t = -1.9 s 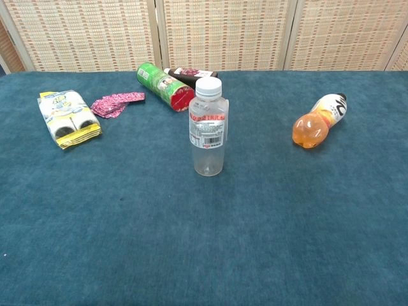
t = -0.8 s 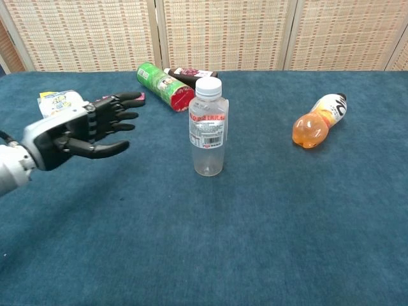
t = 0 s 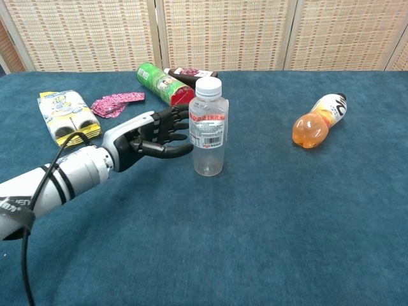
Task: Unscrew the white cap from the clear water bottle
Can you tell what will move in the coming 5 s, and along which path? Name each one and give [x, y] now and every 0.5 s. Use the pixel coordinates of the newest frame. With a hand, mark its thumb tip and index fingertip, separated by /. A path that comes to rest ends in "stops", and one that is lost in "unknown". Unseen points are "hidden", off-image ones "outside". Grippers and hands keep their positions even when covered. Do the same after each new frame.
clear water bottle: [208, 131] [208, 131] [212, 135] [214, 125] [213, 121] [217, 121] [217, 120] [213, 121] [210, 119] [211, 120] [214, 121]
white bottle cap: [208, 85] [208, 85] [215, 90] [211, 70] [214, 60] [223, 62] [222, 63] [215, 62] [218, 59] [221, 59] [224, 62]
left robot hand: [192, 147]/[196, 107] [215, 136]/[219, 108] [226, 138]/[226, 113] [230, 123]/[229, 101] [233, 116]/[230, 97] [240, 119]/[233, 99] [240, 118]/[232, 98] [237, 116]/[231, 96] [235, 113]/[230, 93] [237, 114]/[231, 94] [240, 118]/[235, 96]
right robot hand: outside outside outside [394, 64]/[382, 0] [356, 69]/[329, 23] [291, 66]/[261, 44] [248, 69]/[223, 54] [244, 70]/[218, 53] [249, 73]/[224, 55] [249, 76]/[224, 57] [243, 79]/[217, 60]

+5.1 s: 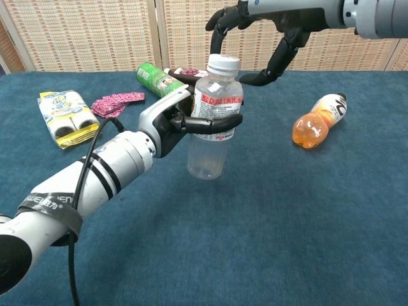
clear water bottle: [214, 121] [214, 120] [212, 120] [214, 120] [215, 120] [215, 121] [215, 121] [213, 119] [212, 122] [213, 124] [195, 111]
white bottle cap: [224, 62] [224, 61] [223, 59] [225, 62] [228, 61] [228, 62] [233, 62] [231, 58] [229, 59] [237, 106] [232, 147]
left robot hand: [241, 118]/[236, 96] [240, 116]/[235, 95] [240, 117]/[235, 95] [241, 118]/[236, 96] [243, 119]/[237, 96] [242, 120]/[237, 98] [243, 121]/[237, 99] [240, 118]/[234, 97] [240, 120]/[234, 99] [242, 123]/[235, 101] [222, 105]/[215, 85]
right robot hand: [241, 80]/[215, 61] [227, 89]/[197, 71] [250, 74]/[221, 55] [251, 80]/[220, 59] [243, 84]/[211, 63] [239, 82]/[216, 68] [242, 74]/[230, 64] [249, 64]/[227, 44] [248, 63]/[217, 37] [246, 59]/[218, 35] [270, 55]/[237, 21]

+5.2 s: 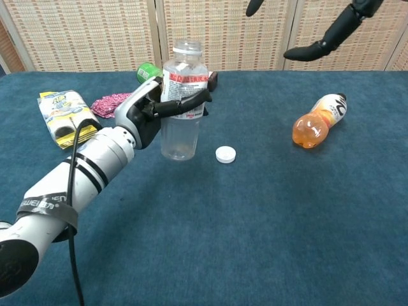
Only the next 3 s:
clear water bottle: [183, 102] [166, 122] [163, 130] [155, 127] [146, 128] [141, 130] [136, 129]
left robot hand: [208, 94]/[201, 75] [191, 118]/[182, 94] [186, 129]/[177, 105] [176, 131]/[168, 105] [165, 131]/[156, 102] [150, 126]/[142, 87] [129, 115]/[124, 62]
right robot hand: [286, 55]/[249, 15] [324, 75]/[277, 27] [318, 79]/[270, 30] [318, 78]/[268, 25] [317, 76]/[265, 19] [315, 77]/[261, 17] [313, 80]/[258, 18]

